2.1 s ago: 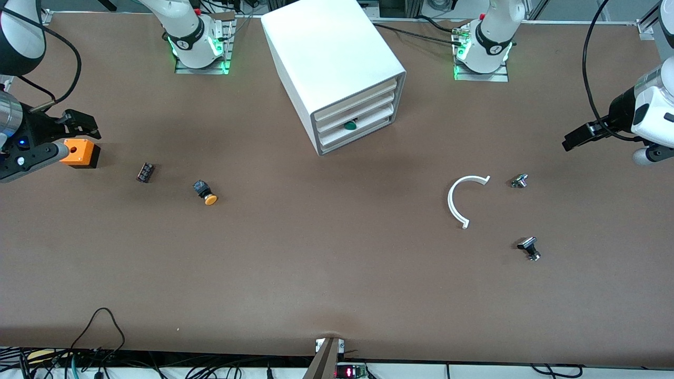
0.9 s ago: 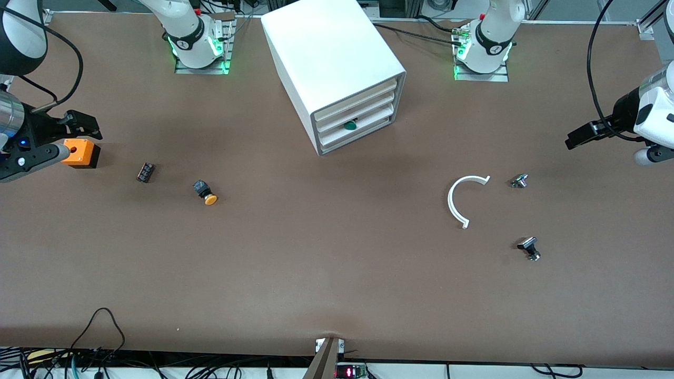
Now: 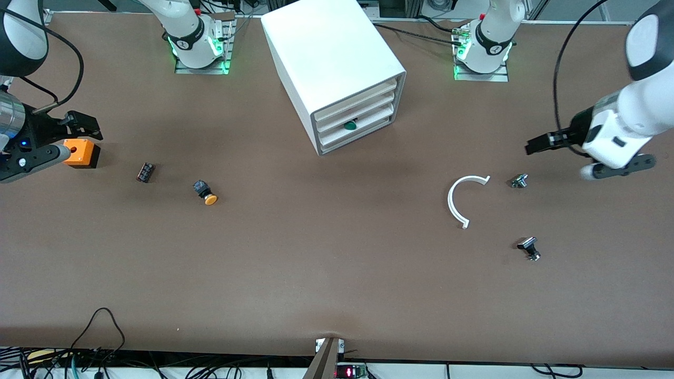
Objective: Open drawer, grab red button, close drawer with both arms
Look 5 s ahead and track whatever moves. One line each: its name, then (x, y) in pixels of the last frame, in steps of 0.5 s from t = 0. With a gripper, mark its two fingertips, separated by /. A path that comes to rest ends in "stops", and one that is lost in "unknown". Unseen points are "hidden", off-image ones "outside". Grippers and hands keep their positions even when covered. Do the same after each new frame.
white drawer: (341, 83) (341, 83) (341, 83) (341, 83) (341, 83) (341, 83) (341, 83) (341, 83) (342, 85) (346, 92) (349, 100)
robot's left gripper: (528, 151)/(562, 144) (466, 150)/(493, 151) (434, 145)/(451, 152) (403, 135)/(413, 149) (387, 117)/(390, 136) (377, 103)/(379, 120) (371, 102)/(374, 116) (369, 104)/(370, 110) (369, 105)/(369, 108) (372, 111)/(373, 113) (376, 119)/(377, 122)
robot's right gripper: (60, 152)/(99, 137) (61, 152)/(99, 137) (63, 153)/(101, 138) (62, 153)/(100, 138) (63, 153)/(100, 138) (64, 153)/(101, 139) (64, 153)/(101, 139) (65, 155)/(102, 140) (65, 156)/(102, 141) (65, 156)/(102, 141) (73, 159)/(110, 143)

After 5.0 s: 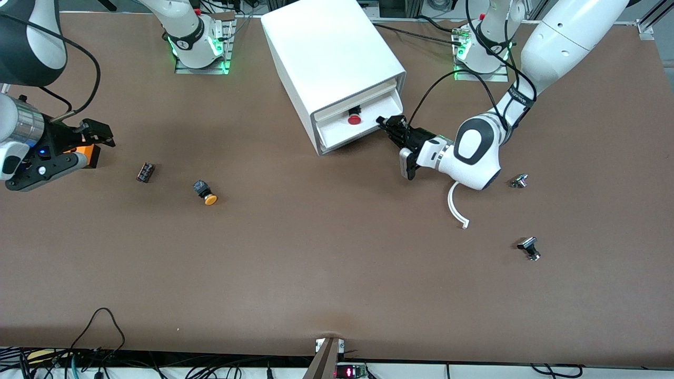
white drawer: (350, 100) (354, 107) (358, 113) (363, 121) (369, 128) stops
red push button: (354, 113) (359, 118) (363, 125) (368, 133) (374, 140) (374, 140) (374, 140) (374, 140) (374, 140) (374, 140) (372, 145)
robot's left gripper: (377, 120)/(377, 122) (381, 127)/(382, 129) (385, 134)/(386, 137) (391, 144)/(392, 146) (396, 150)/(397, 153) (405, 153)/(410, 167) (456, 164)/(464, 181) (514, 163)/(529, 173) (554, 146)/(583, 147) (568, 136)/(604, 129) (590, 136)/(629, 126)
robot's right gripper: (74, 159)/(111, 143) (77, 160)/(114, 144) (117, 157)/(155, 146) (172, 152)/(209, 144) (234, 147)/(271, 144) (286, 144)/(321, 144) (326, 138)/(359, 138) (352, 128)/(383, 127) (356, 130)/(385, 129) (363, 134)/(376, 133) (362, 136)/(374, 136)

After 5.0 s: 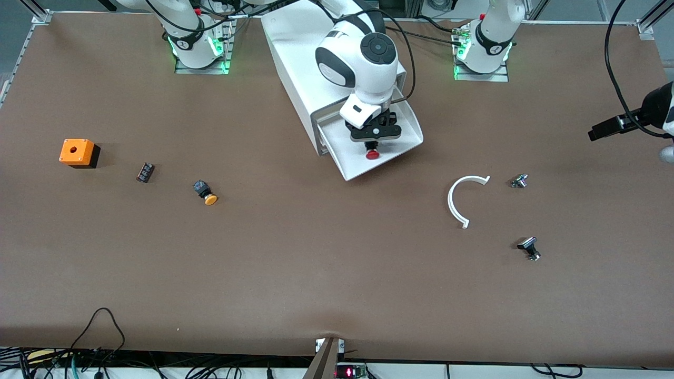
red push button: (372, 145) (342, 154) (289, 180) (225, 203) (185, 216) (173, 218) (169, 218) (174, 218) (178, 218) stops
robot's left gripper: (590, 137)/(629, 126) (587, 140)/(626, 129) (583, 141)/(622, 129) (580, 145)/(617, 130) (564, 154)/(599, 138) (540, 172)/(571, 154) (491, 182)/(519, 164) (456, 192)/(481, 174) (422, 196)/(446, 179) (397, 193)/(420, 177) (379, 179)/(402, 163)
robot's right gripper: (361, 137)/(374, 136) (332, 142)/(346, 140) (276, 166)/(292, 161) (211, 189)/(226, 182) (166, 211)/(180, 202) (157, 209)/(169, 201) (157, 211)/(169, 203) (163, 212)/(173, 205) (171, 212)/(181, 206) (168, 216)/(184, 205) (152, 221)/(177, 204)

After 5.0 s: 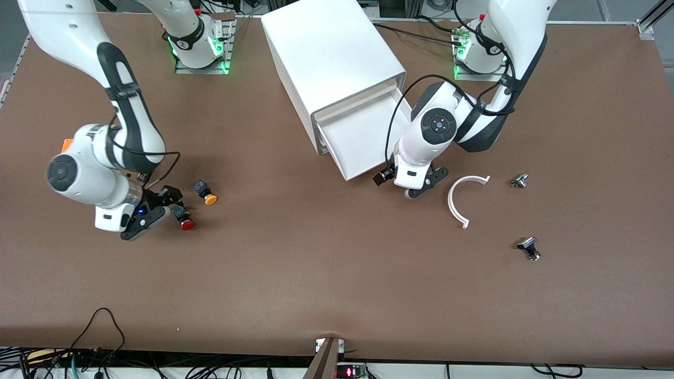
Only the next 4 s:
white drawer: (369, 128) (361, 119) (350, 101) (343, 88) (341, 83) stops
robot's left gripper: (379, 180)/(402, 164) (367, 168)/(390, 153) (350, 151)/(372, 135) (341, 137)/(364, 122) (340, 134)/(362, 118) (379, 166)/(403, 151) (428, 175)/(453, 157) (499, 163)/(528, 145) (547, 148)/(582, 134)
robot's right gripper: (154, 221)/(178, 204) (135, 214)/(162, 195) (100, 183)/(132, 164) (55, 156)/(93, 140) (54, 137)/(94, 127) (52, 133)/(93, 130) (45, 132)/(87, 132) (41, 133)/(83, 133) (26, 140)/(70, 142)

